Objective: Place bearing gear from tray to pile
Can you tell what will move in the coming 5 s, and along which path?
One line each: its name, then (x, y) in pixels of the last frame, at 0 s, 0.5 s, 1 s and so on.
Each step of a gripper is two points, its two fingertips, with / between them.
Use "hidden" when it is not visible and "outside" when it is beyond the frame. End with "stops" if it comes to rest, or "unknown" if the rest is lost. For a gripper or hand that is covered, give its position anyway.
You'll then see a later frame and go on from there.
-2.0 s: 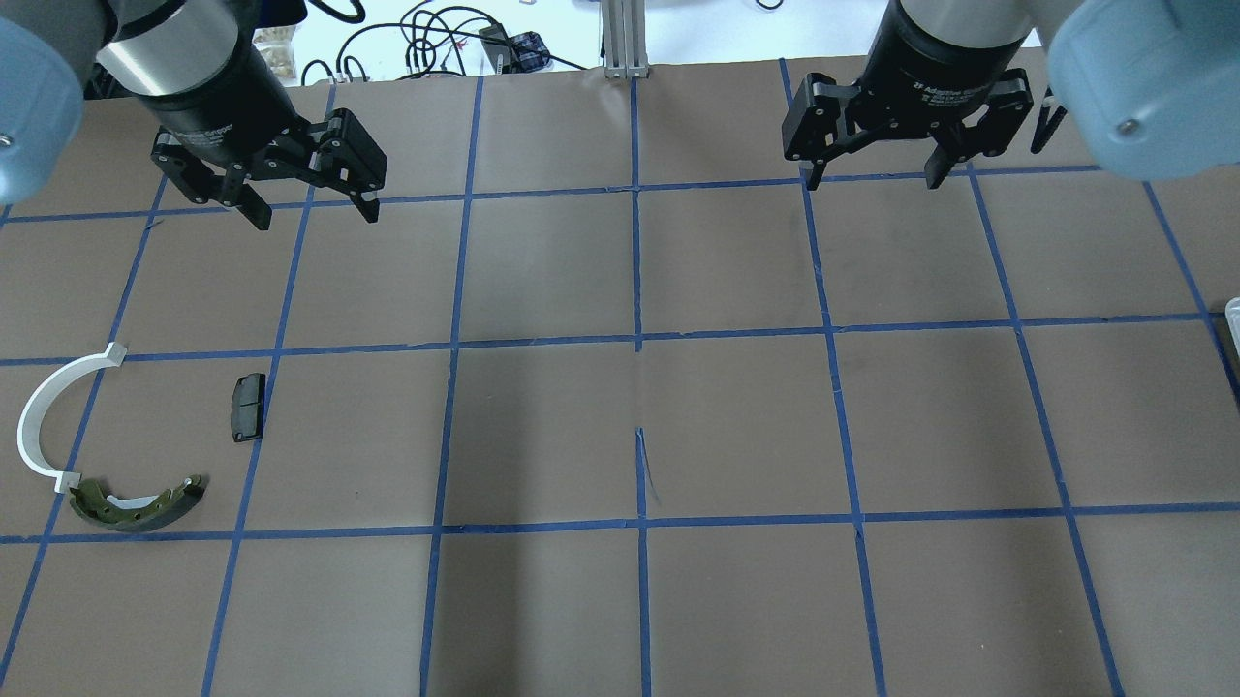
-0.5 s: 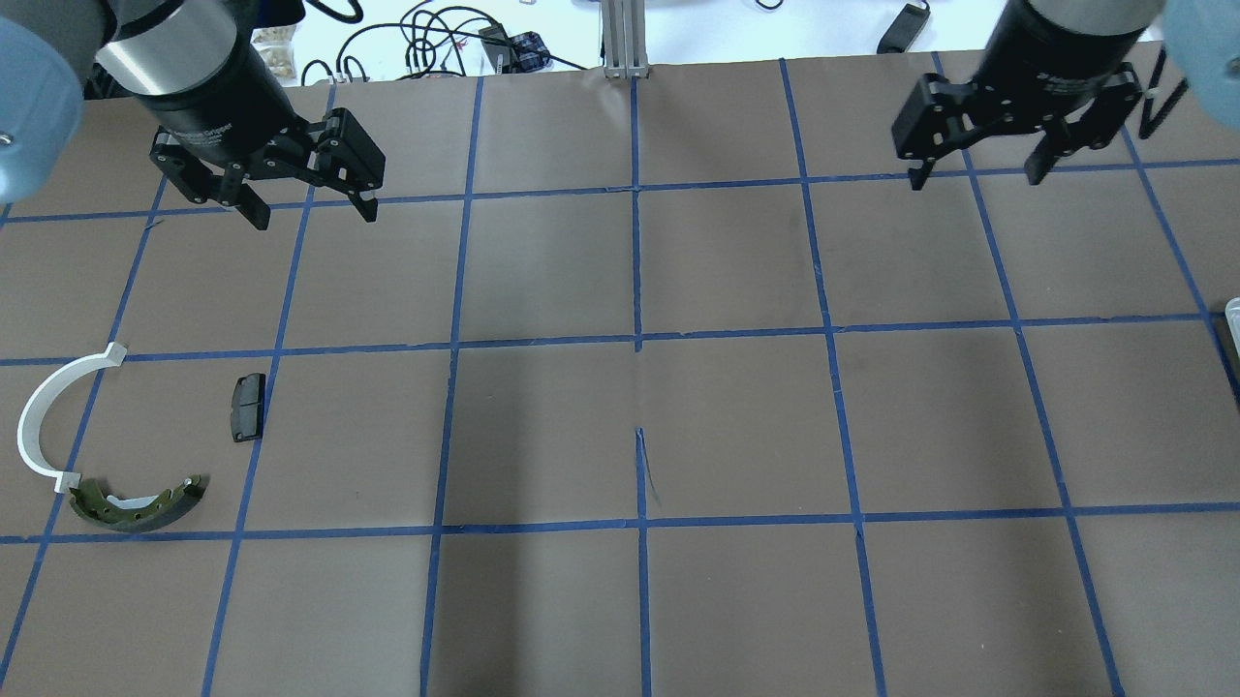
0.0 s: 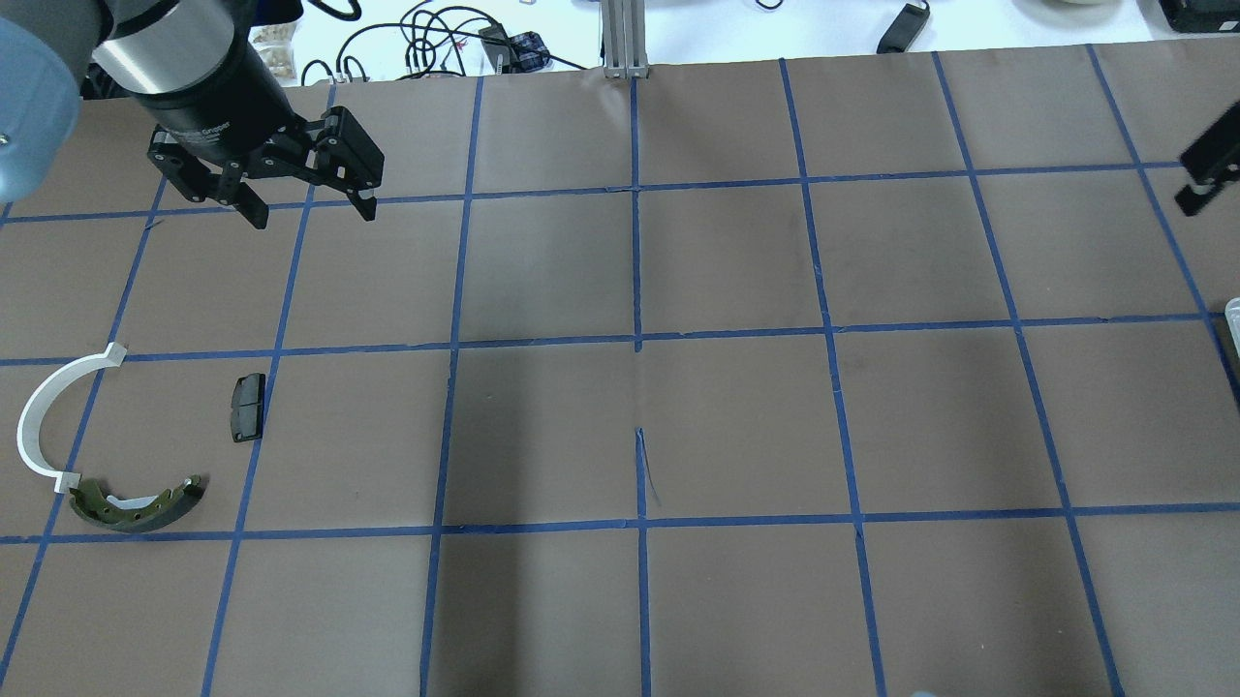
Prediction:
small black bearing gear: hidden hidden hidden hidden hidden hidden hidden hidden (1064, 343) (888, 340) (744, 344)
robot's right gripper: (1190, 206)/outside outside outside outside outside outside outside outside (1069, 340)/(1083, 341) (891, 346)/(903, 350) (712, 328)/(721, 335)

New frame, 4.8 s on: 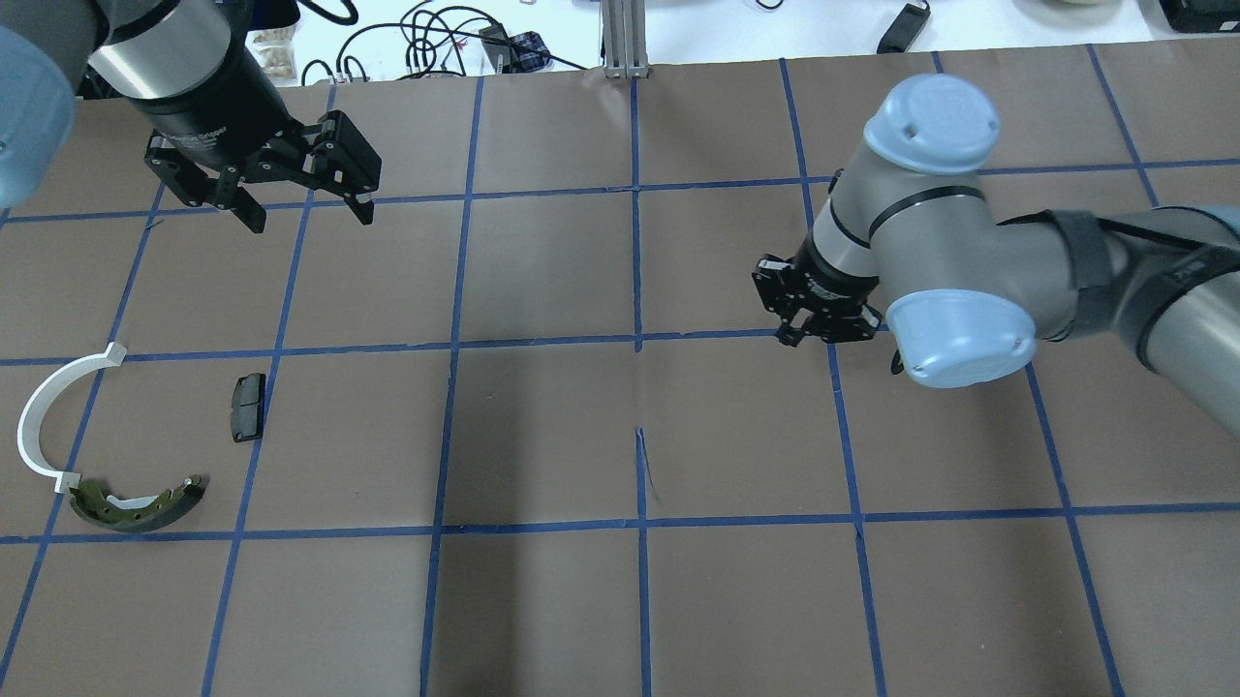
small black bearing gear: (785, 337) (693, 353) (637, 370) (645, 383) stops
robot's left gripper: (268, 225)/(366, 216) (269, 229)/(368, 221) (269, 229)/(367, 221) (283, 231)/(379, 222) (436, 277)/(522, 274) (577, 337)/(651, 333) (613, 370)/(683, 362) (621, 383)/(689, 375) (623, 389)/(688, 382) (629, 394)/(673, 389) (634, 389)/(662, 387)
robot's right gripper: (792, 335)/(802, 341) (645, 329)/(653, 338) (620, 319)/(657, 356) (716, 301)/(785, 327) (965, 290)/(1051, 294) (1223, 314)/outside outside outside outside outside outside

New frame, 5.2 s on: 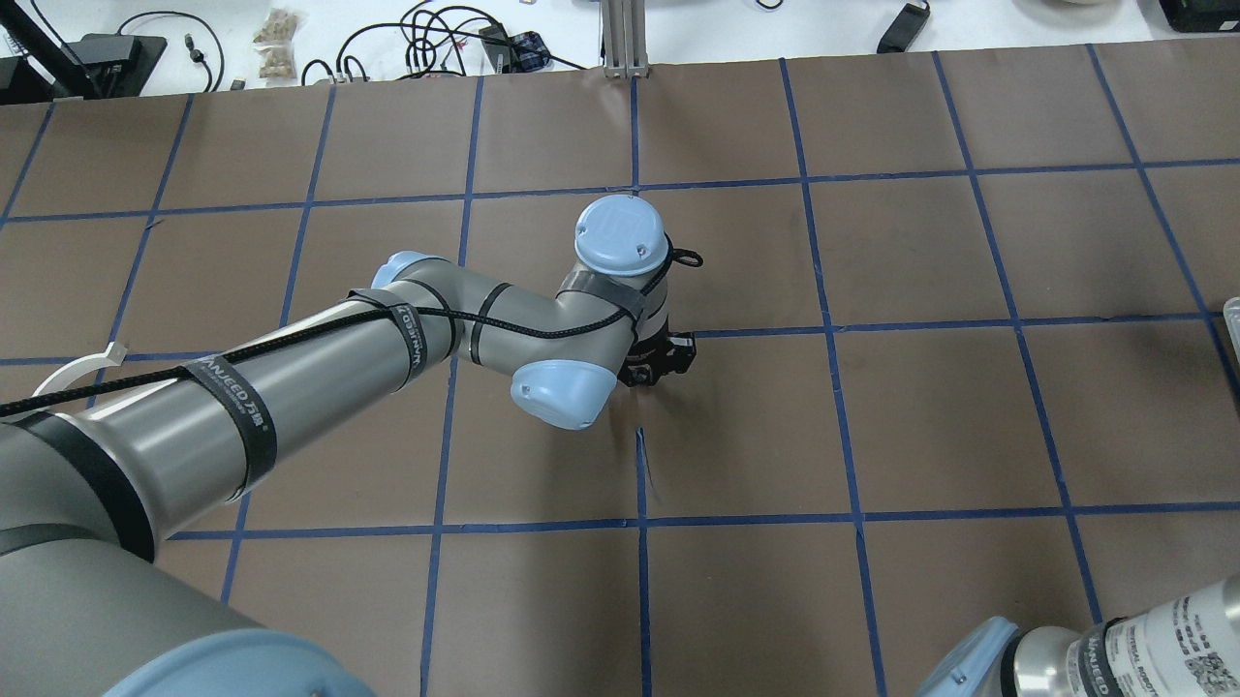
small black bearing gear: (643, 379) (597, 351) (401, 327) (293, 347) (201, 380) (206, 381) (207, 381) (207, 381) hidden hidden hidden
small black bearing gear: hidden hidden (1029, 341) (850, 322) (645, 306) (613, 327) stops
robot's left gripper: (631, 383)/(653, 381) (569, 348)/(591, 348) (385, 328)/(407, 331) (228, 361)/(248, 365) (184, 382)/(205, 386) (159, 344)/(213, 357) (246, 302)/(311, 312) (413, 281)/(481, 272) (533, 300)/(600, 288) (567, 331)/(633, 323) (574, 335)/(636, 328)
robot's right gripper: outside outside (1008, 337)/(1031, 342) (752, 297)/(769, 309) (634, 299)/(650, 312) (620, 260)/(677, 301) (704, 164)/(779, 192) (815, 120)/(923, 136) (846, 181)/(958, 188) (845, 184)/(951, 186) (847, 204)/(955, 205)

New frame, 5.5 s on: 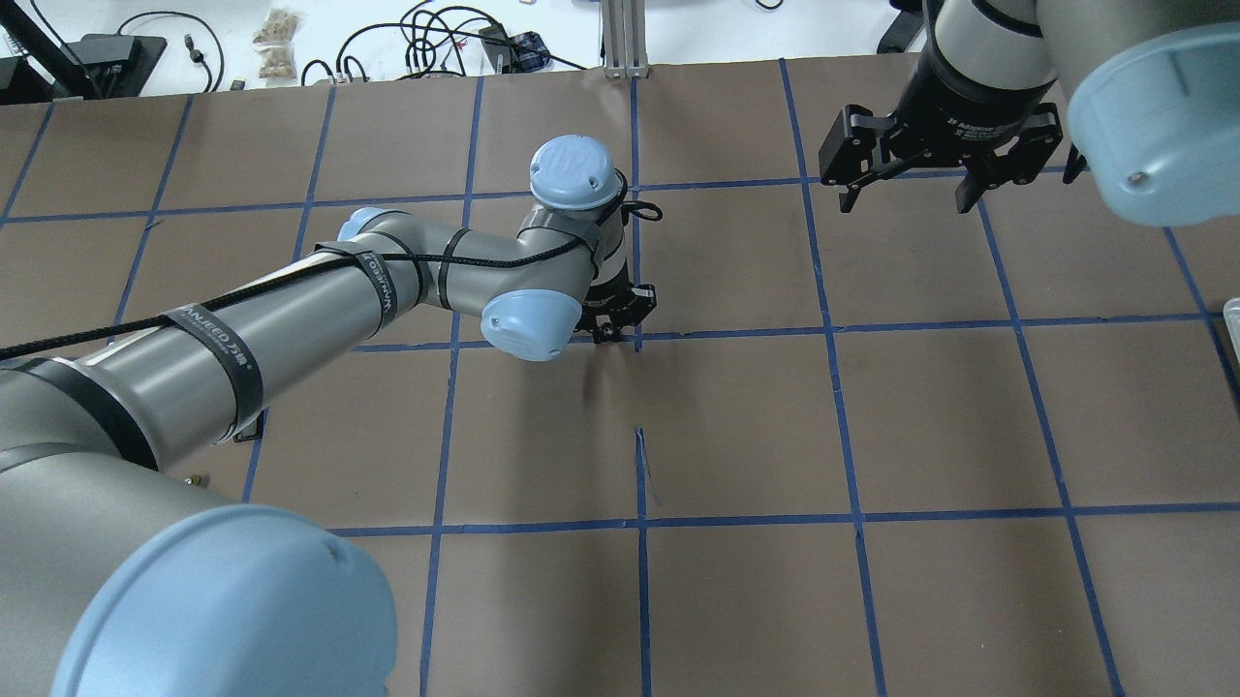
small black bearing gear: (606, 331) (496, 297) (330, 307) (204, 343) (160, 363) (176, 374) (187, 378) stops
robot's left gripper: (596, 337)/(618, 334) (499, 300)/(517, 300) (318, 308)/(337, 310) (180, 347)/(197, 350) (160, 371)/(176, 373) (171, 376)/(187, 379) (147, 316)/(210, 330) (257, 228)/(337, 234) (315, 214)/(406, 218) (264, 226)/(362, 219) (243, 244)/(344, 230)

